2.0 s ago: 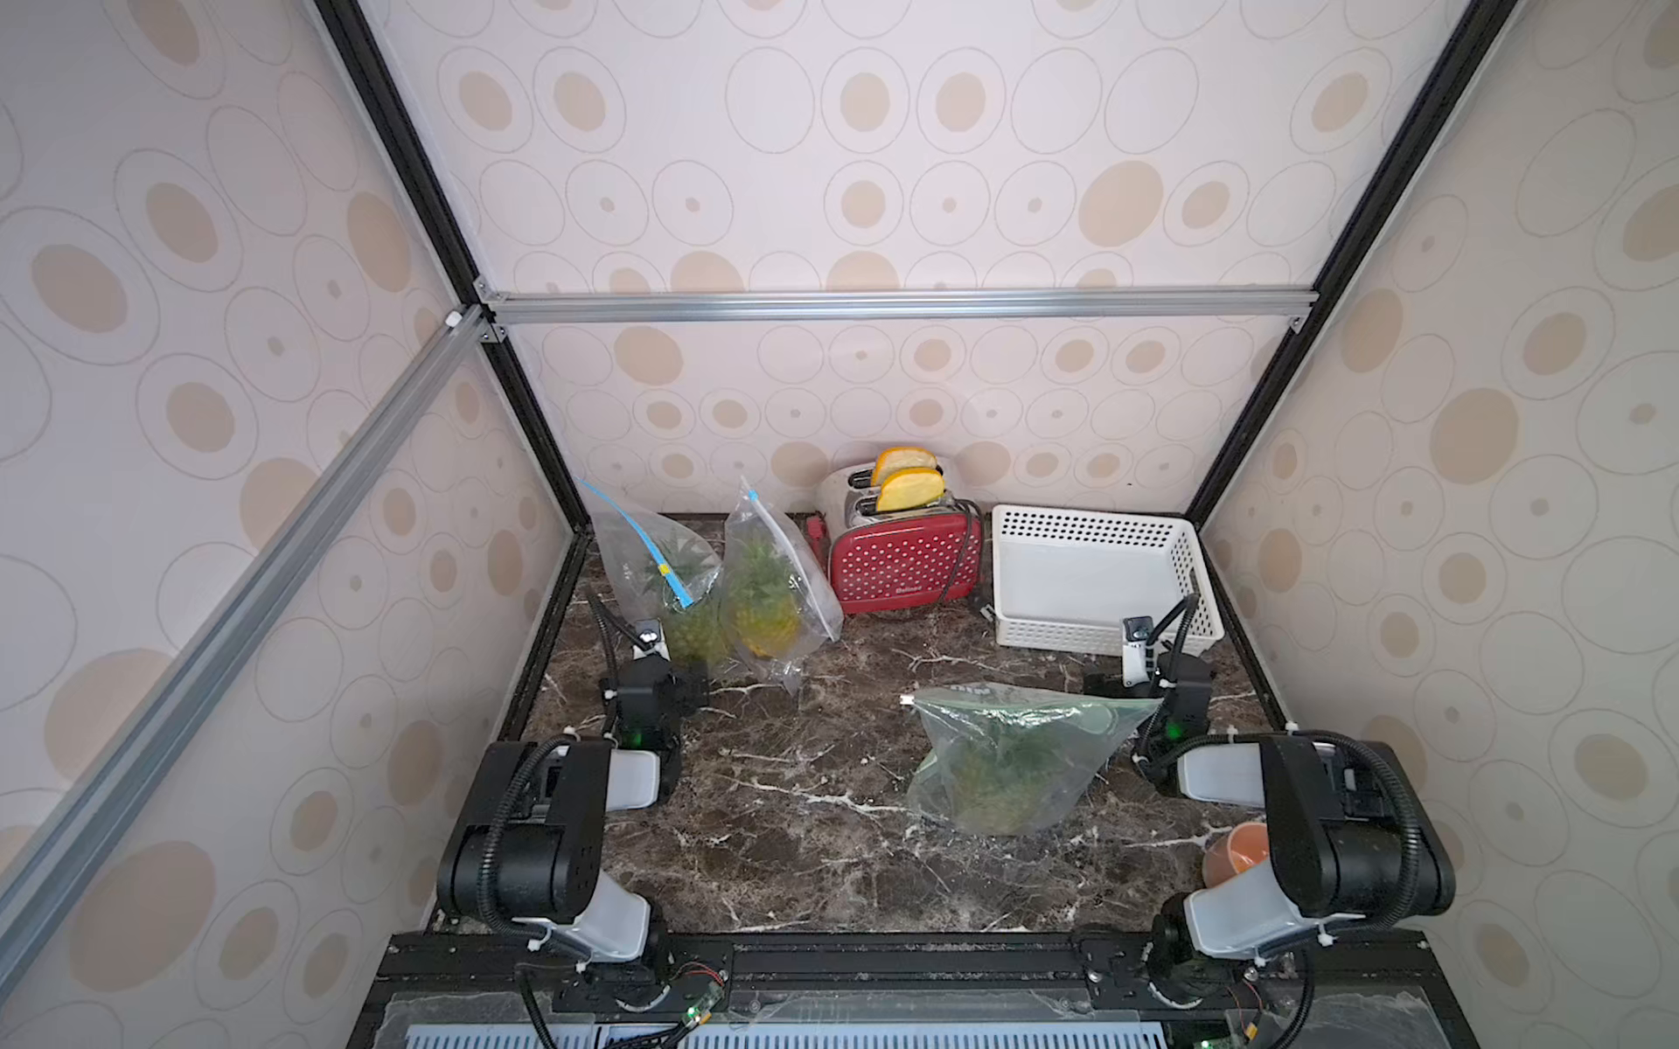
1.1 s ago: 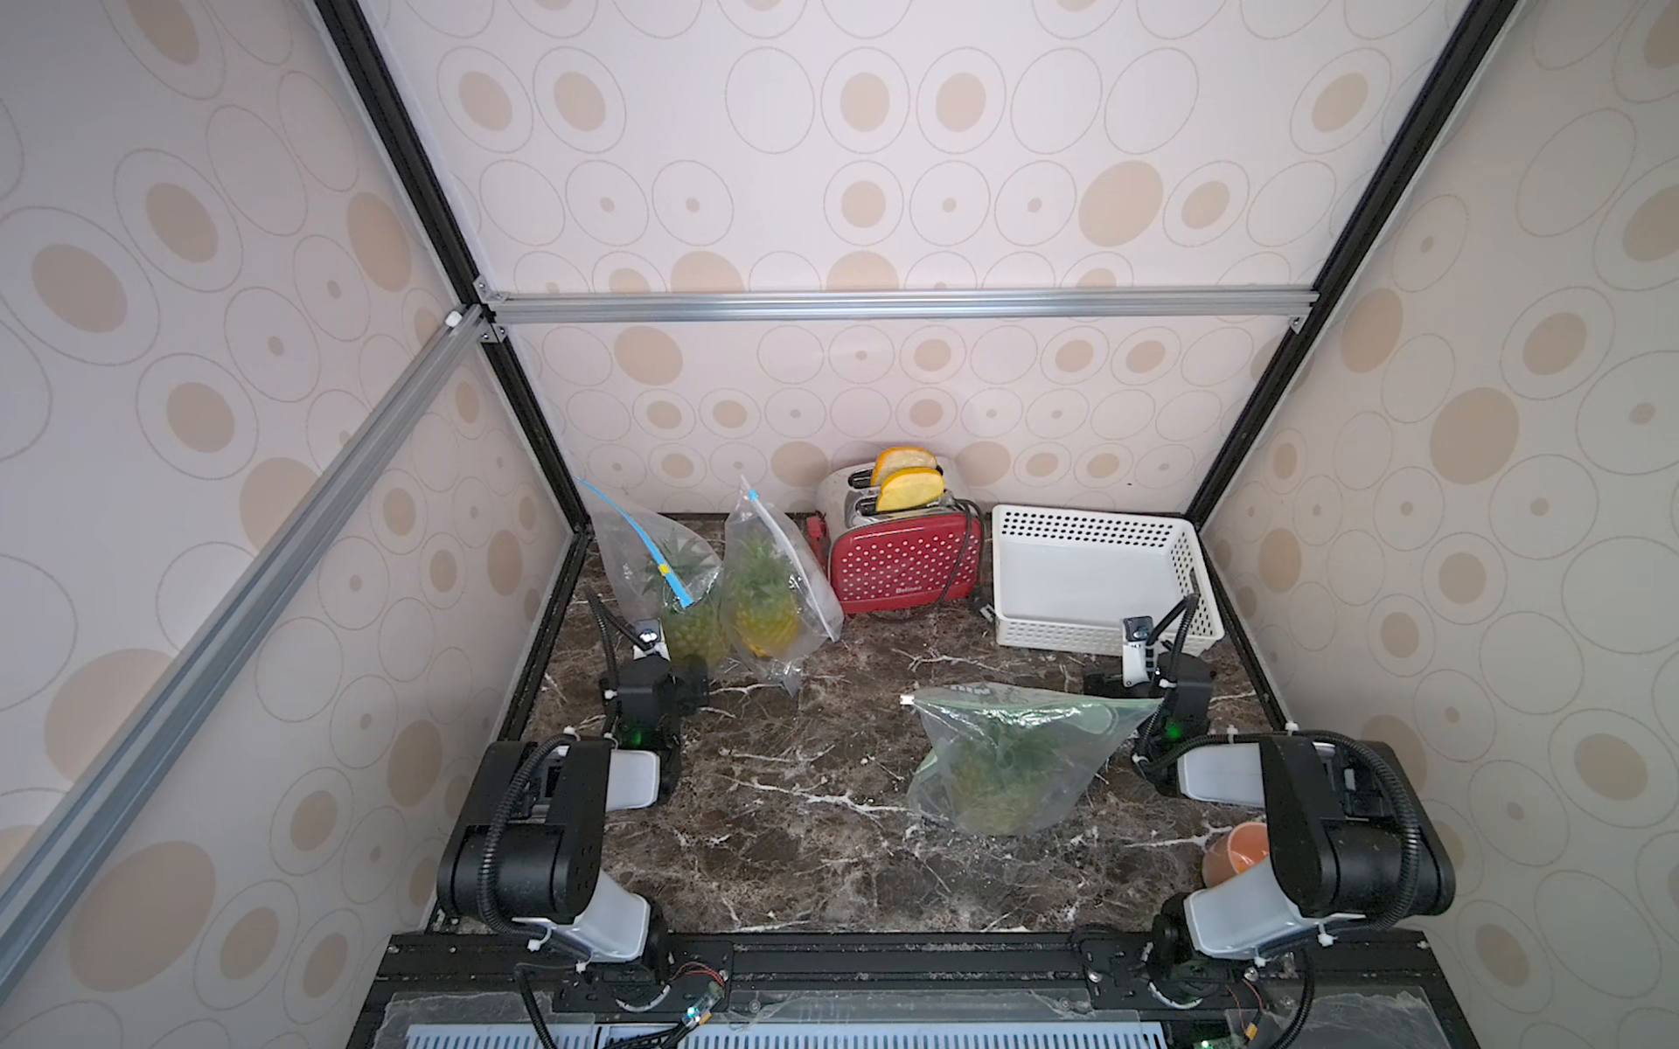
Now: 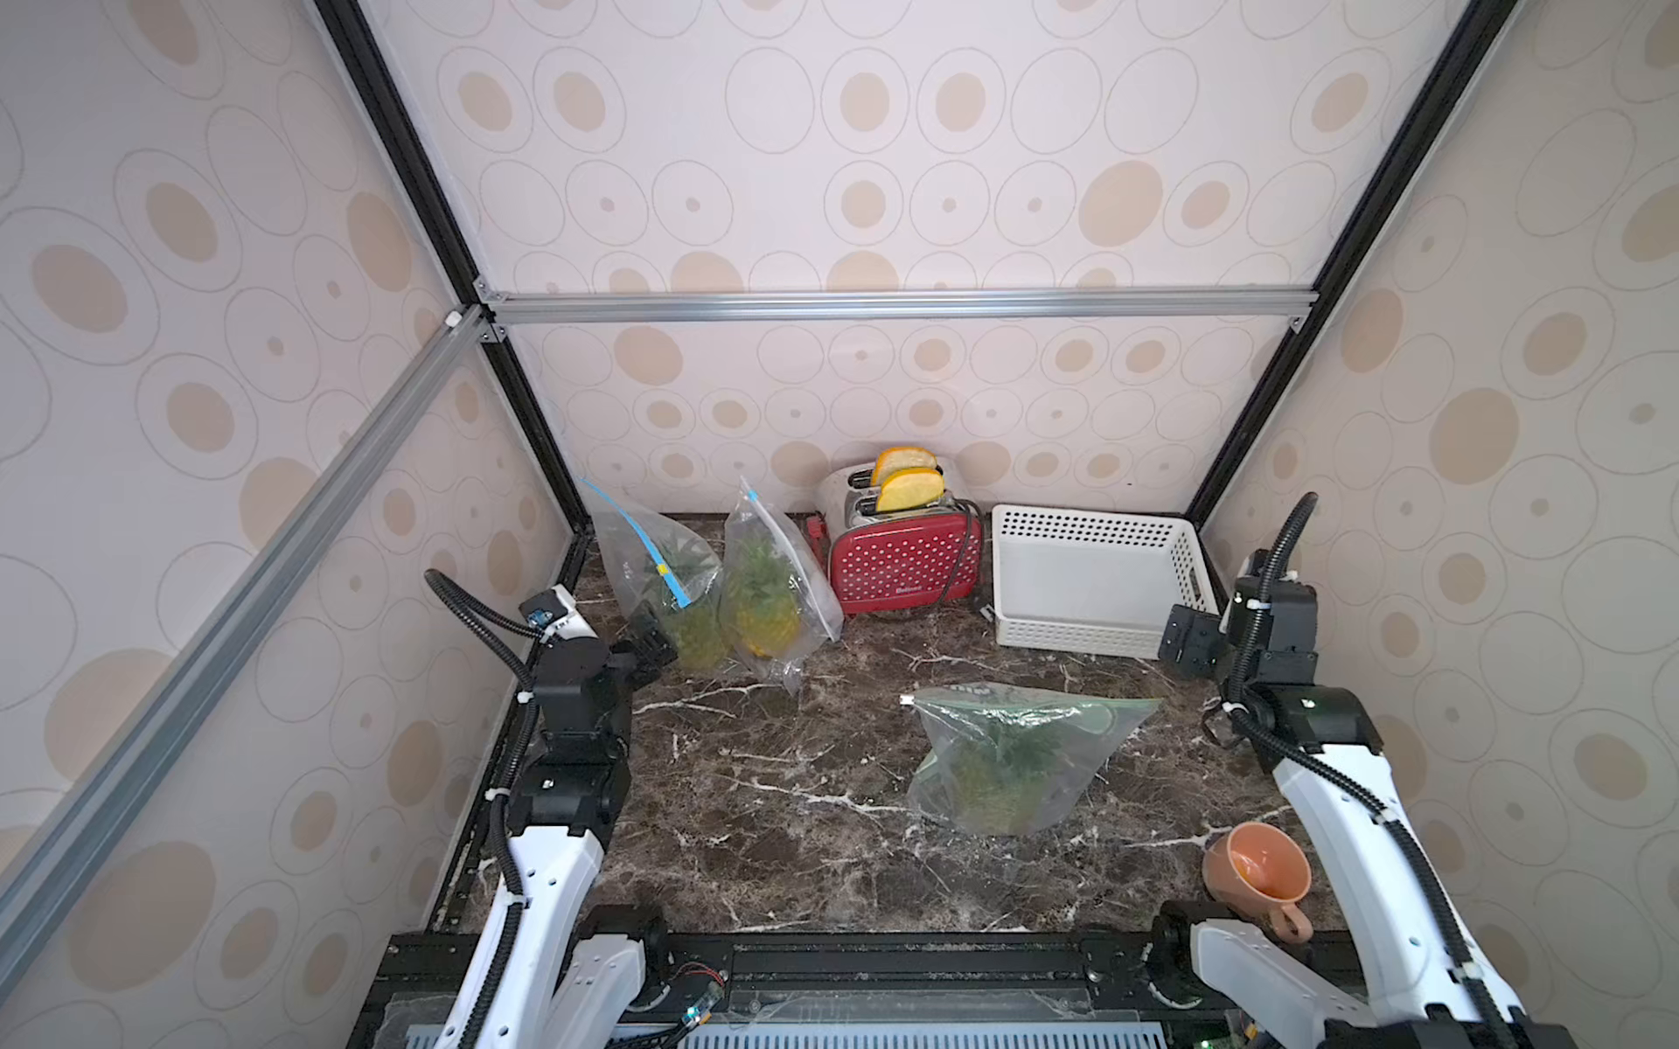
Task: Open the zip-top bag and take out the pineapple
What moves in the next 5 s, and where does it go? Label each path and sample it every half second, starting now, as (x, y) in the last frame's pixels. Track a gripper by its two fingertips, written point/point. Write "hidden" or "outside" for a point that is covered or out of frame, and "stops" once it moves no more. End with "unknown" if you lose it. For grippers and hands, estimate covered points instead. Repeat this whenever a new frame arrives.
robot's left gripper: (575, 639)/(641, 603) (664, 648)/(729, 626) (686, 661)/(745, 640) (693, 664)/(749, 644) (696, 662)/(751, 643) (695, 661)/(752, 642) (705, 656)/(761, 639) (747, 645)/(792, 642) (766, 644)/(805, 648) stops
robot's right gripper: (1184, 616)/(1261, 646) (1111, 627)/(1198, 614) (934, 712)/(963, 665) (941, 697)/(953, 675) (937, 690)/(937, 690) (912, 682)/(912, 682) (899, 688)/(905, 675) (878, 690)/(884, 675) (868, 696)/(873, 680) (863, 696)/(871, 674) (861, 684)/(868, 667)

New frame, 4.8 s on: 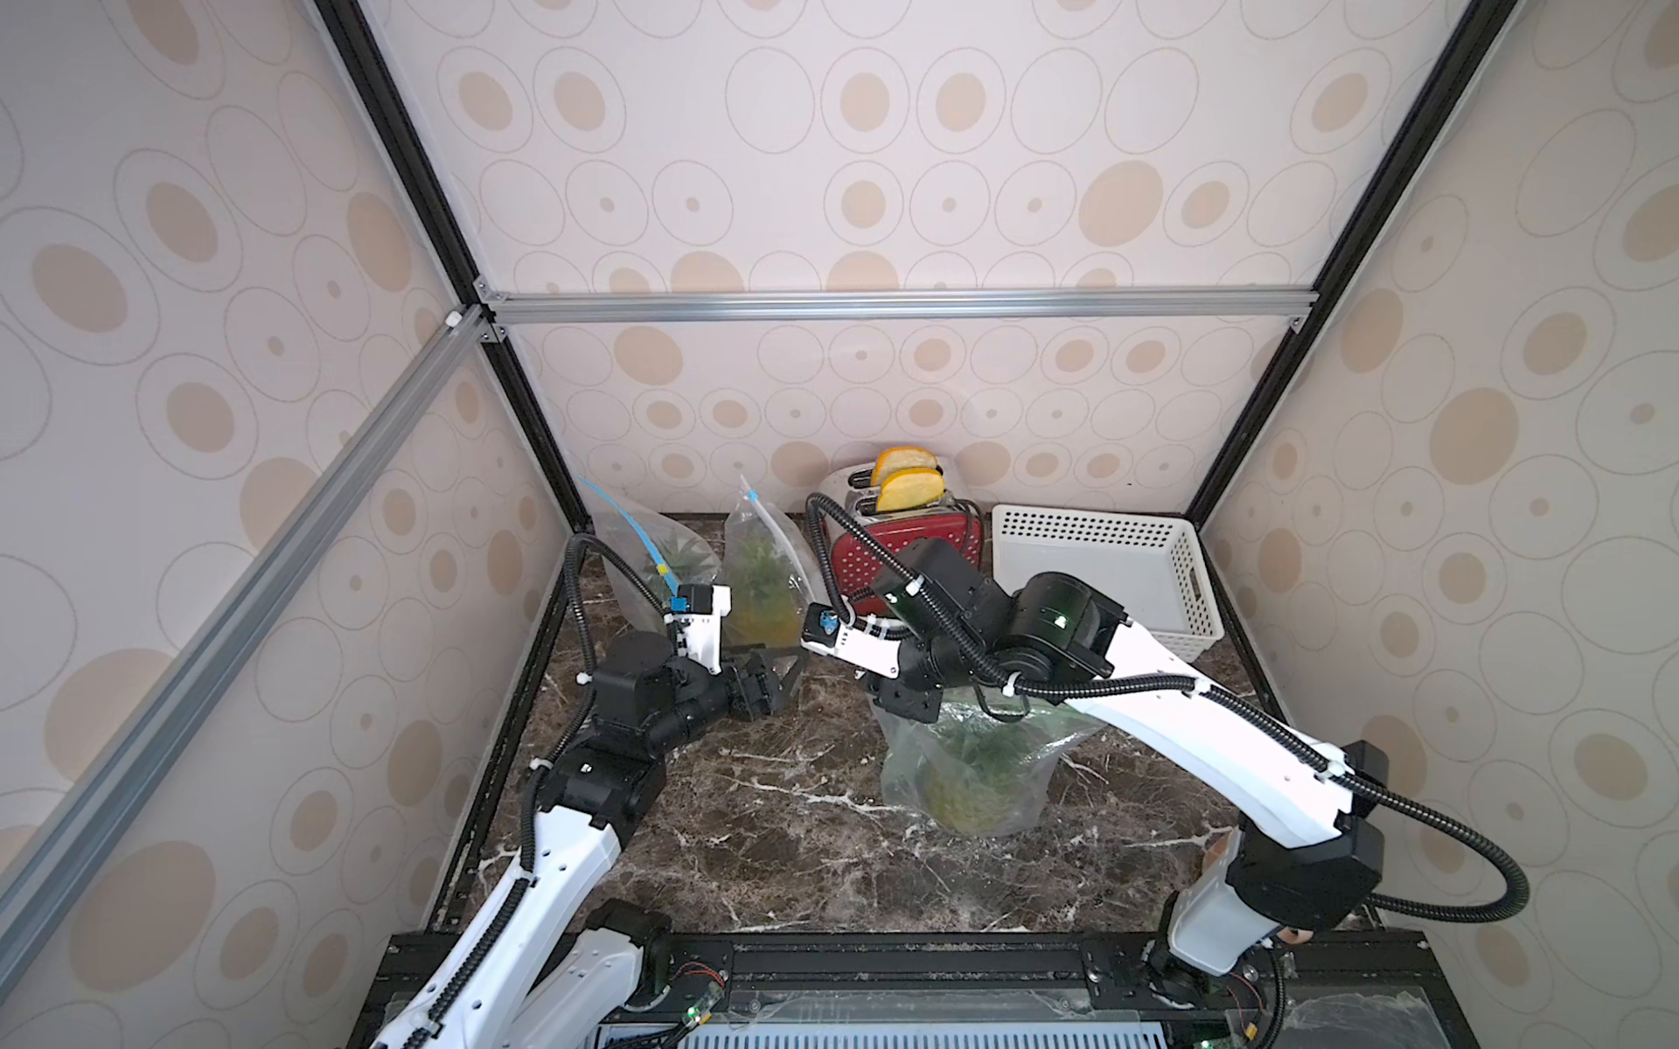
clear green-printed zip-top bag: (984, 745) (984, 745) (984, 745) (984, 753) (984, 753) (981, 750) (963, 747) (945, 749) (931, 750) stops
pineapple: (976, 776) (976, 776) (976, 776) (973, 776) (973, 776) (971, 776) (955, 774) (937, 770) (923, 768) stops
robot's left gripper: (768, 649)/(806, 653) (768, 649)/(806, 653) (769, 645)/(815, 655) (825, 666)/(860, 713) (865, 665)/(889, 709) (887, 672)/(891, 680) (874, 680)/(874, 680) (850, 685)/(851, 685) (839, 686)/(839, 686) (832, 687)/(832, 687) (824, 686)/(838, 702)

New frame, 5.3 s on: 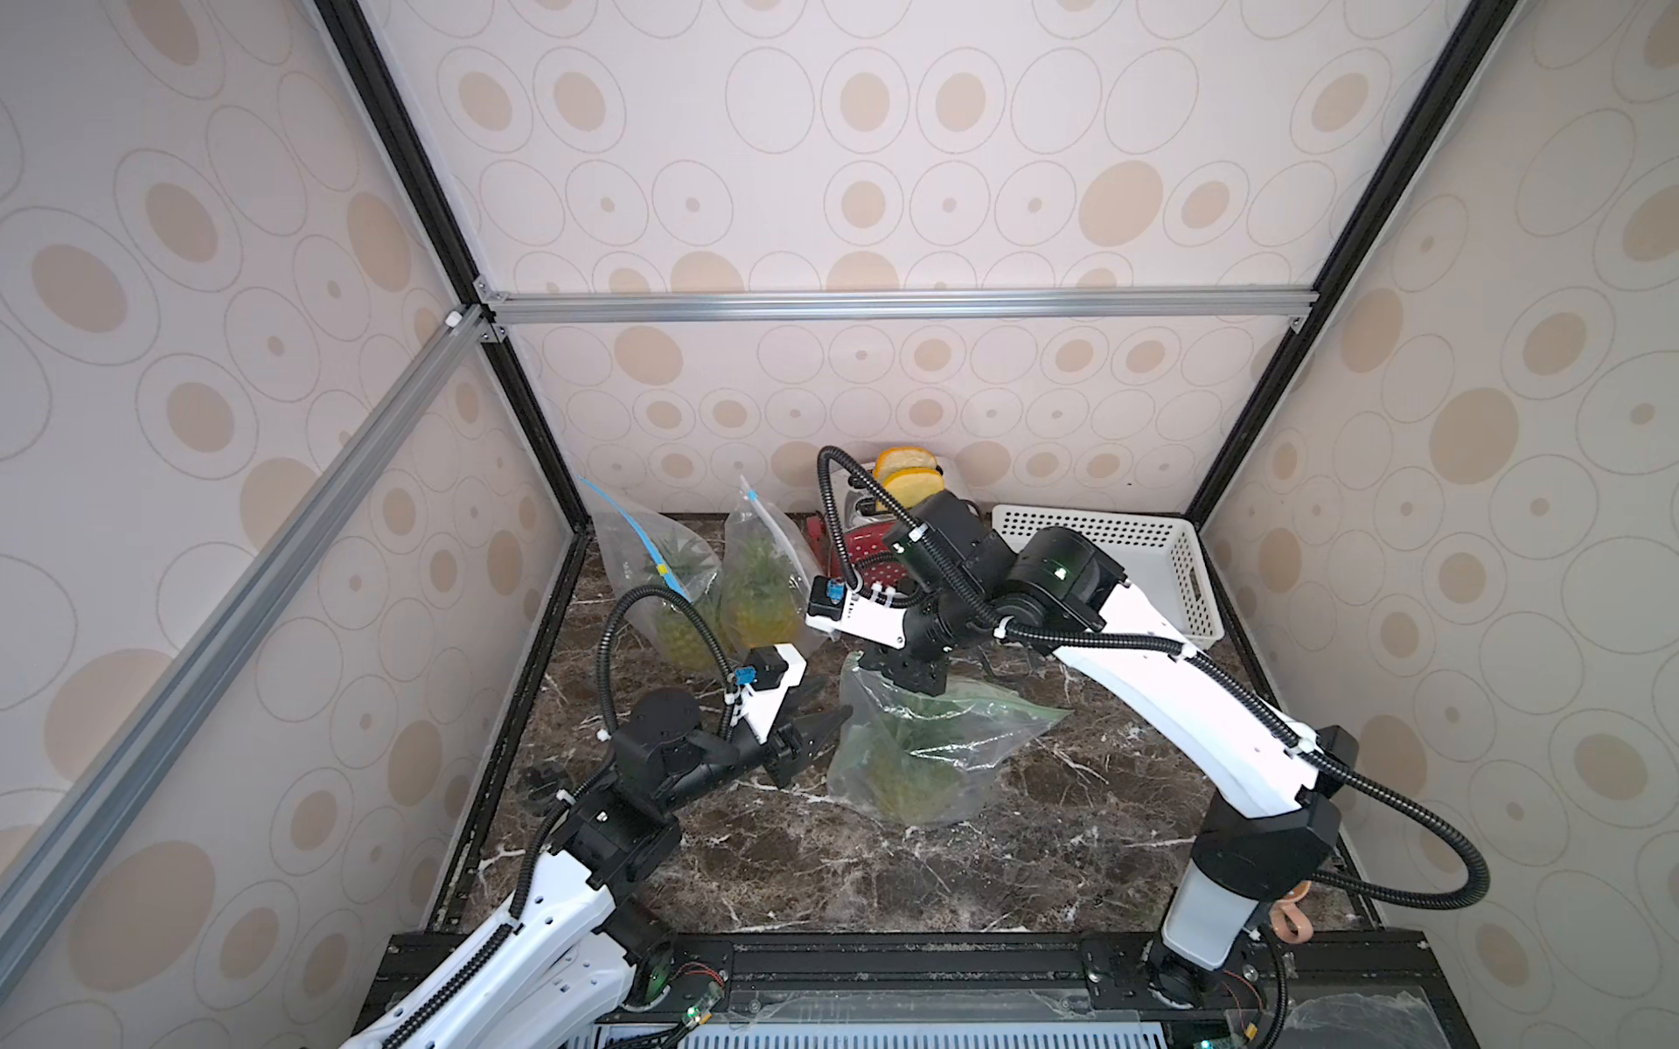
clear green-printed zip-top bag: (929, 742) (929, 742) (929, 742) (927, 742) (927, 743) (929, 747) (929, 747) (929, 747) (926, 744) (905, 740) (882, 736)
pineapple: (913, 766) (913, 766) (913, 766) (913, 766) (913, 766) (913, 766) (913, 766) (913, 766) (911, 765) (900, 761) (878, 754)
robot's left gripper: (828, 681)/(848, 708) (835, 666)/(847, 683) (836, 663)/(847, 678) (839, 665)/(839, 665) (827, 661)/(827, 661) (791, 644)/(791, 644) (815, 662)/(833, 683) (831, 676)/(846, 699) (844, 676)/(844, 677) (812, 670)/(812, 670) (793, 675)/(793, 675)
robot's right gripper: (865, 666)/(866, 661) (854, 676)/(856, 671) (852, 678)/(853, 673) (852, 675)/(853, 670) (843, 674)/(844, 668) (851, 690)/(851, 684) (855, 688)/(856, 682) (847, 681)/(848, 675) (847, 675)/(848, 670) (835, 680)/(836, 674) (833, 684)/(834, 679)

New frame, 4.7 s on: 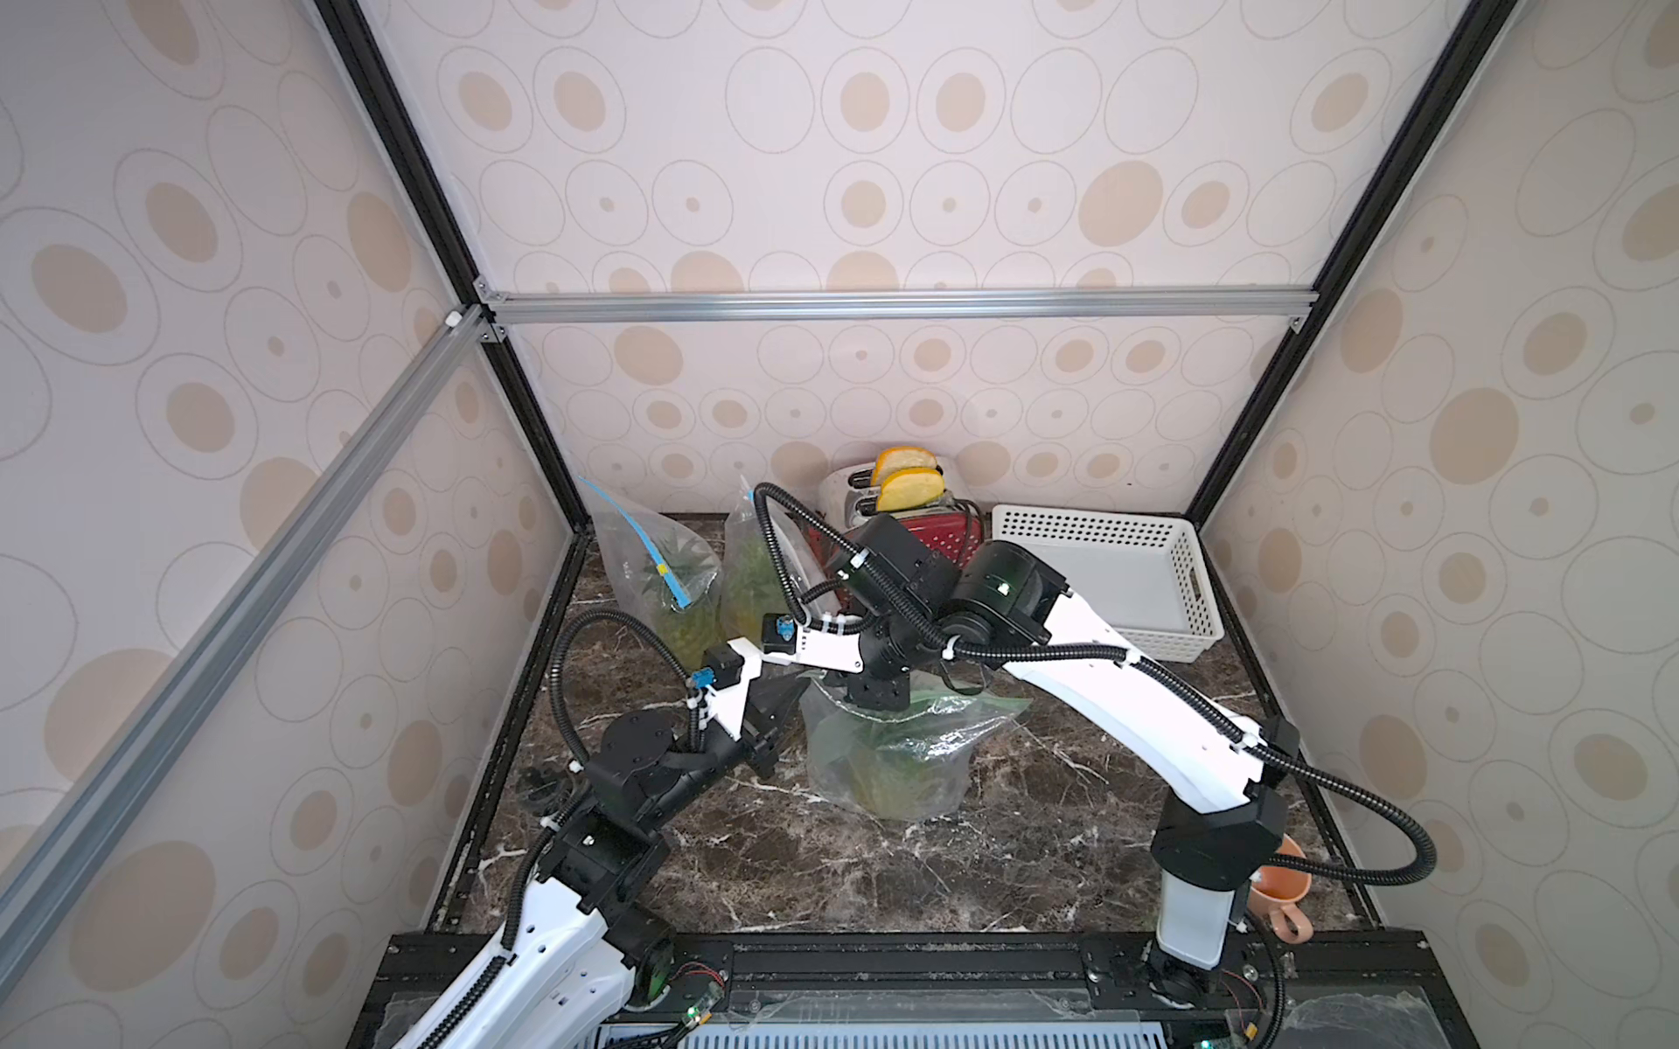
clear green-printed zip-top bag: (900, 740) (866, 733) (840, 729) stops
pineapple: (895, 758) (864, 751) (843, 747) stops
robot's left gripper: (802, 673)/(802, 674) (777, 675)/(777, 675) (743, 670)/(743, 670) (727, 671)/(727, 671) (722, 670)/(727, 671) (713, 671)/(745, 682) (708, 683)/(741, 693) (710, 688)/(743, 699) stops
robot's right gripper: (833, 683)/(834, 678) (847, 682)/(848, 677) (902, 680)/(904, 674) (954, 689)/(957, 682) (958, 686)/(971, 661) (846, 648)/(856, 636) (827, 686)/(839, 676) (810, 684)/(835, 671) (810, 662)/(842, 651) (815, 698)/(848, 686) (808, 716)/(857, 696)

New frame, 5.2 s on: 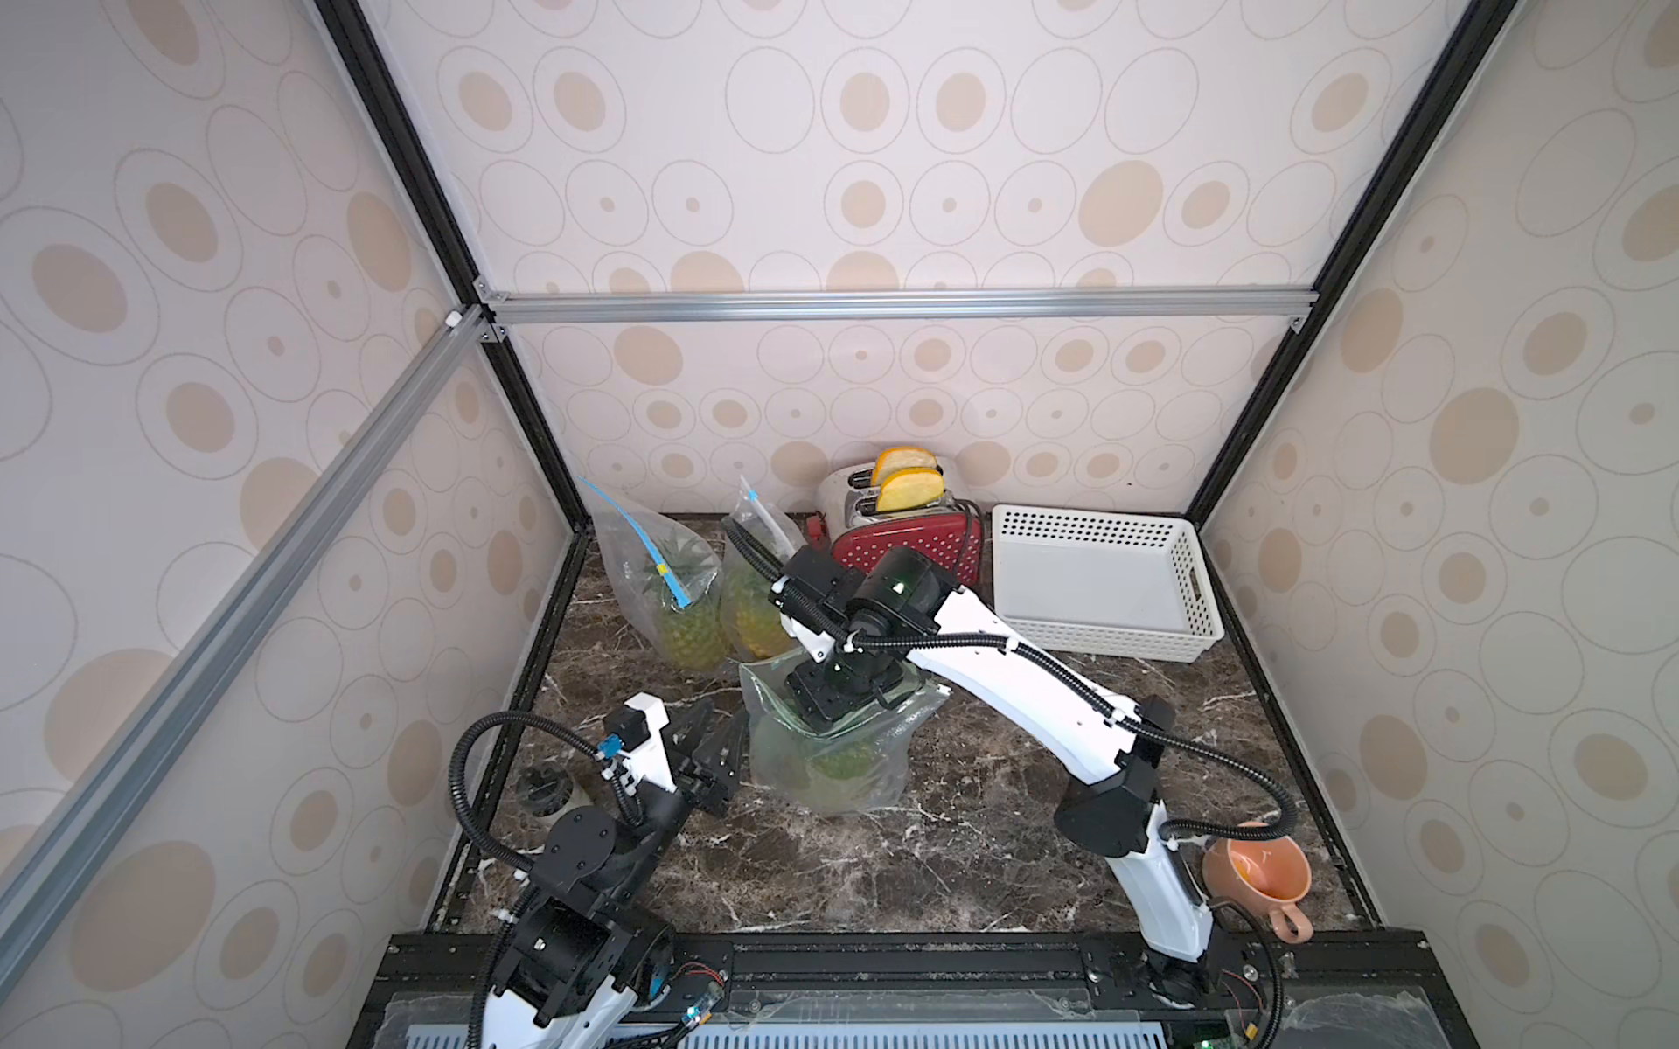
clear green-printed zip-top bag: (834, 726) (834, 726) (851, 723) (883, 722) (901, 723) (895, 727) (889, 732) (888, 723) (887, 714) (899, 686) (923, 645)
pineapple: (839, 747) (839, 745) (851, 741) (878, 738) (895, 737) (895, 737) (895, 737) (901, 701) (907, 664) (925, 629) (952, 605)
robot's left gripper: (711, 701)/(742, 711) (709, 705)/(741, 715) (722, 708)/(761, 718) (768, 730)/(790, 729) (817, 726)/(818, 726) (837, 753)/(837, 752) (835, 774)/(835, 774) (829, 760)/(829, 760) (824, 762)/(824, 762) (831, 756)/(832, 755) (839, 739)/(840, 739)
robot's right gripper: (805, 720)/(854, 700) (813, 724)/(841, 714) (839, 710)/(846, 707) (896, 682)/(903, 678) (897, 709)/(904, 705) (898, 710)/(905, 706) (896, 706)/(903, 702) (887, 661)/(894, 656) (902, 637)/(909, 632) (963, 613)/(971, 607) (996, 592)/(1004, 586)

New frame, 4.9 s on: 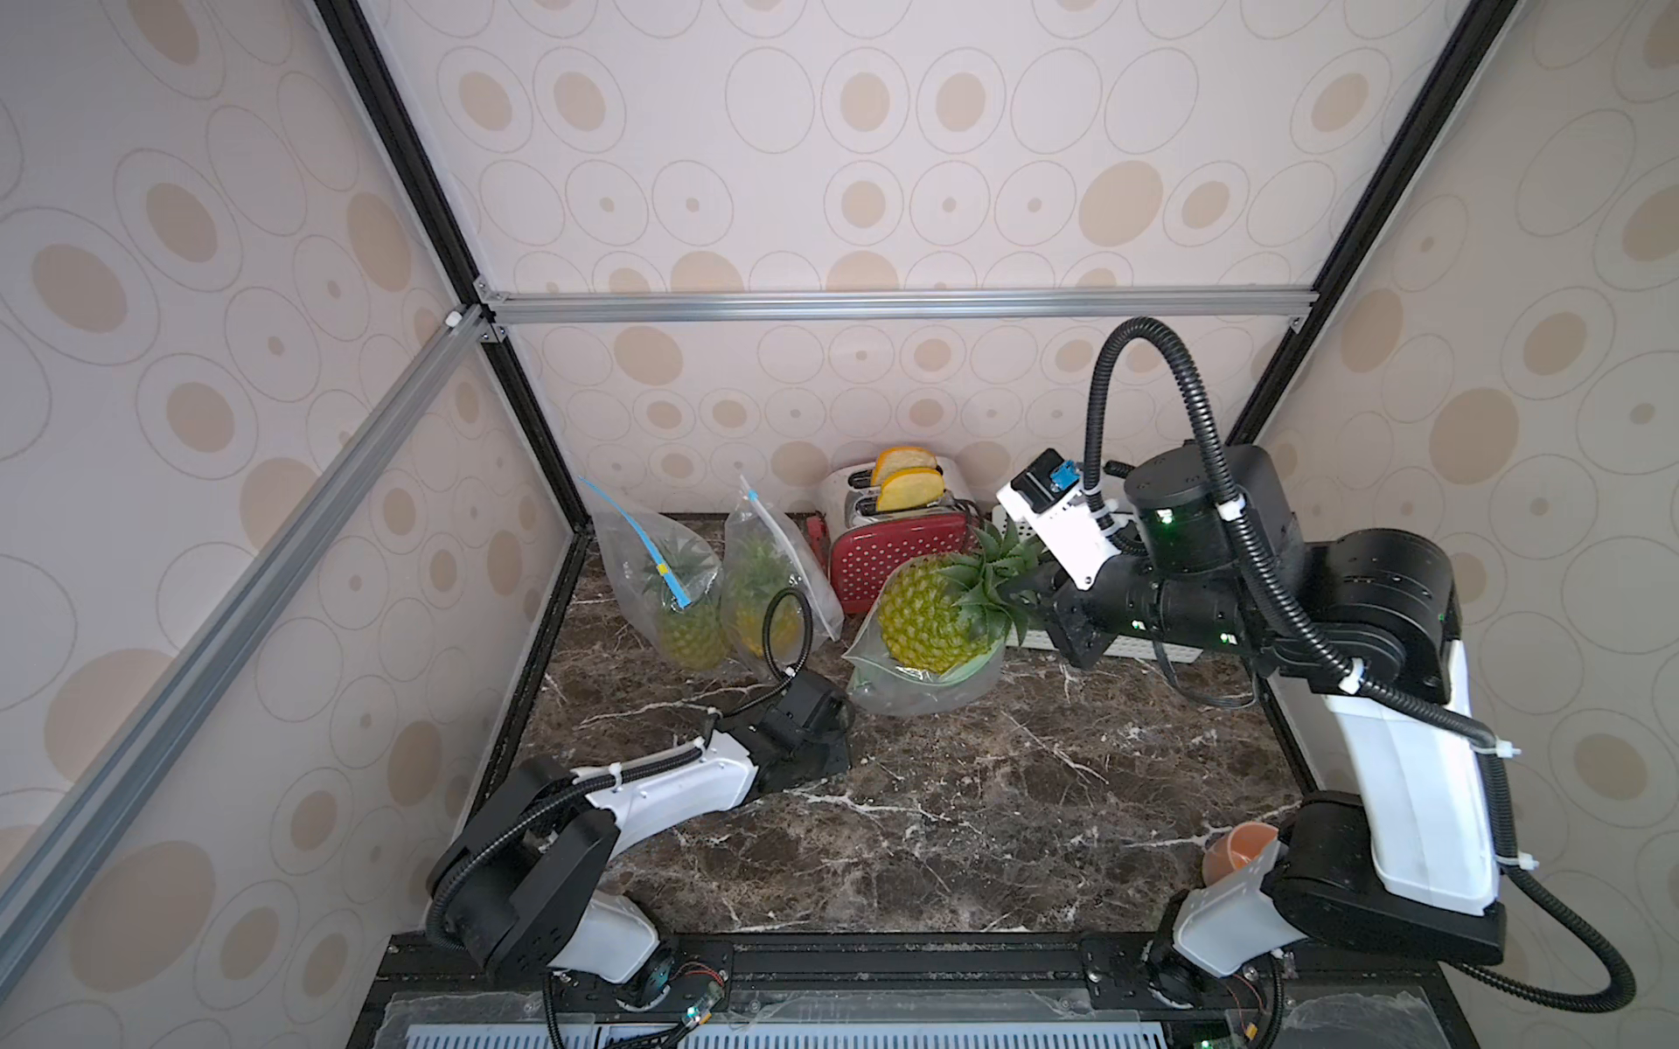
clear green-printed zip-top bag: (923, 643) (922, 656) (922, 663) (940, 646) (959, 630) (973, 619) (973, 635) (973, 652) (971, 681) (958, 725) (958, 736)
pineapple: (955, 603) (941, 613) (935, 621) (951, 607) (968, 593) (984, 583) (995, 585) (1006, 589) (1050, 565) (1086, 542) (1069, 558)
robot's left gripper: (835, 751)/(836, 751) (815, 702)/(843, 700) (842, 719)/(876, 722) (886, 694)/(939, 705) (907, 660)/(950, 672) (925, 647)/(926, 647) (911, 655)/(912, 655) (885, 669)/(885, 669) (880, 665)/(880, 665) (840, 626)/(867, 628) (820, 634)/(850, 637)
robot's right gripper: (1004, 589)/(1012, 583) (987, 599)/(994, 593) (963, 607)/(970, 603) (979, 588)/(987, 585) (994, 572)/(1002, 570) (998, 565)/(1006, 563) (1022, 554)/(1030, 552) (1061, 564)/(1069, 562) (1082, 542)/(1091, 539) (1111, 514)/(1120, 512) (1083, 523)/(1091, 522)

